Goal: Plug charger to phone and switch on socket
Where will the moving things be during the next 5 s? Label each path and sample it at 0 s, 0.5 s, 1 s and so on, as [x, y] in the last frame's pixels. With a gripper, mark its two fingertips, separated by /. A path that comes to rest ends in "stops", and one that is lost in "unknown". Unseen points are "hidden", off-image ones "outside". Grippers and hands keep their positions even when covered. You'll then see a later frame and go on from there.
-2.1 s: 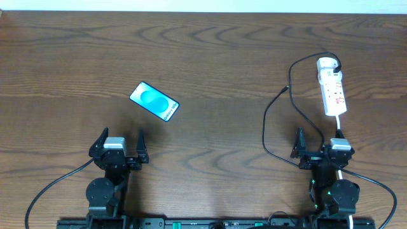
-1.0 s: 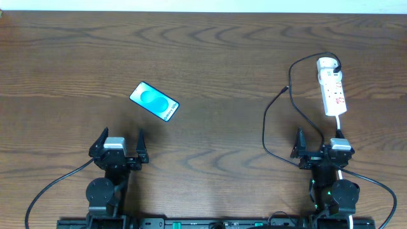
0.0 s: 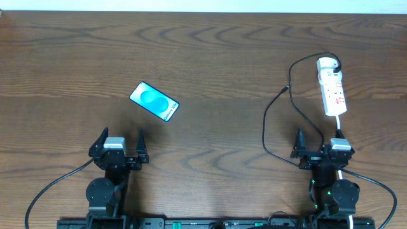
robot's left gripper: [109, 130]/[141, 131] [109, 130]/[141, 130] [97, 120]/[133, 121] [72, 100]/[117, 101] [88, 65]/[127, 63] [102, 74]/[137, 68] [87, 60]/[117, 37] [107, 69]/[133, 47] [125, 91]/[150, 74] [127, 91]/[152, 74] [131, 96]/[153, 78]

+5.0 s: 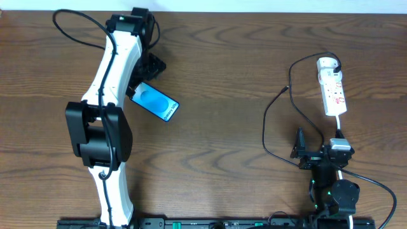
blue-screen Galaxy smartphone: [155, 102] [155, 102] [155, 102] [154, 102] [153, 104] [154, 107] [156, 104] [166, 108] [176, 112] [187, 111] [197, 106]
robot's left gripper: [131, 96]/[153, 78] [139, 104]/[160, 87] [141, 108]/[161, 90] [142, 111]/[161, 92] [143, 110]/[158, 95] [142, 114]/[158, 100] [144, 109]/[161, 94] [148, 117]/[165, 102] [159, 118]/[176, 103] [181, 115]/[195, 96] [192, 110]/[202, 88]

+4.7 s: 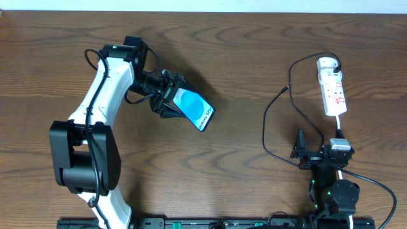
blue-screen Galaxy smartphone: [193, 109] [200, 105] [200, 105] stops
robot's left gripper: [186, 113]/[198, 93] [193, 109]/[203, 87] [193, 109]/[203, 87] [193, 109]/[203, 87] [195, 107]/[204, 85] stops
robot's right gripper: [300, 129]/[336, 130] [300, 129]/[336, 130] [300, 129]/[336, 130] [300, 129]/[336, 130] [301, 127]/[330, 132] [298, 126]/[310, 133] [286, 131]/[308, 130] [276, 112]/[295, 114] [228, 120]/[253, 112] [196, 119]/[224, 107] [196, 106]/[212, 101]

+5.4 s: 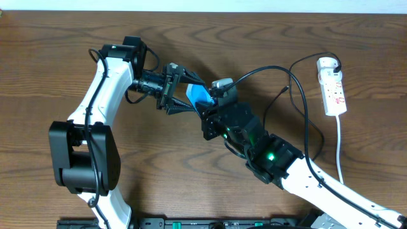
blue-screen Galaxy smartphone: [203, 103] [200, 99] [260, 78] [248, 89] [233, 94] [220, 97] [215, 94] [211, 93] [210, 94] [208, 96] [196, 94]
robot's left gripper: [195, 106]/[204, 85] [193, 104]/[202, 76] [147, 99]/[163, 81] [98, 128]/[123, 106] [185, 100]/[186, 76] [206, 100]/[207, 81] [208, 97]/[209, 84] [211, 95]/[212, 90] [211, 92]/[211, 91] [208, 93]/[208, 92] [194, 94]/[195, 93]
robot's right gripper: [197, 103]/[203, 101] [204, 100]/[204, 100] [271, 79]/[271, 79] [254, 91]/[254, 91] [245, 96]/[245, 96] [224, 104]/[224, 104] [223, 101]/[223, 101] [218, 97]/[218, 97] [218, 96]/[218, 98] [213, 102]/[218, 109] [218, 105]/[240, 105]

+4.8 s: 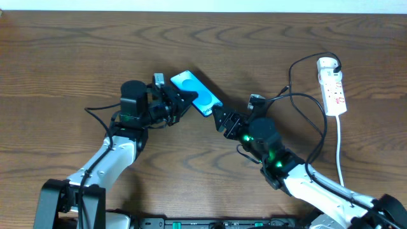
robot's right gripper: [214, 107]/[228, 112] [269, 92]/[293, 94] [270, 95]/[298, 99] [266, 78]/[299, 87] [259, 93]/[279, 99] [263, 95]/[278, 102] [262, 103]/[263, 103] [246, 110]/[260, 112] [260, 93]/[275, 98] [259, 96]/[267, 98] [259, 98]/[259, 98]

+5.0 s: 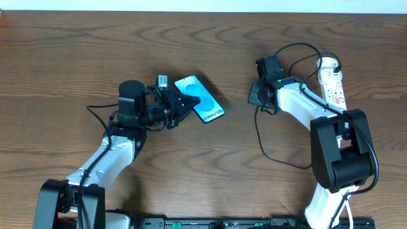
blue-screen Galaxy smartphone: [200, 99] [201, 101] [202, 89] [208, 83] stops
black charger cable: [294, 113] [292, 113] [299, 123] [288, 124] [283, 126] [279, 125] [275, 125] stops
robot's left gripper: [198, 100]/[199, 100] [200, 102]/[200, 101] [202, 91]/[202, 90] [207, 84]/[207, 84] [207, 85]/[207, 84] [207, 84]/[207, 84] [209, 88]/[209, 88] stops
robot's right gripper: [259, 98]/[259, 98] [247, 104]/[247, 104] [259, 126]/[259, 126] [246, 136]/[246, 136] [247, 146]/[247, 146] [239, 141]/[239, 141] [225, 135]/[225, 135] [220, 138]/[220, 138] [223, 134]/[223, 134] stops

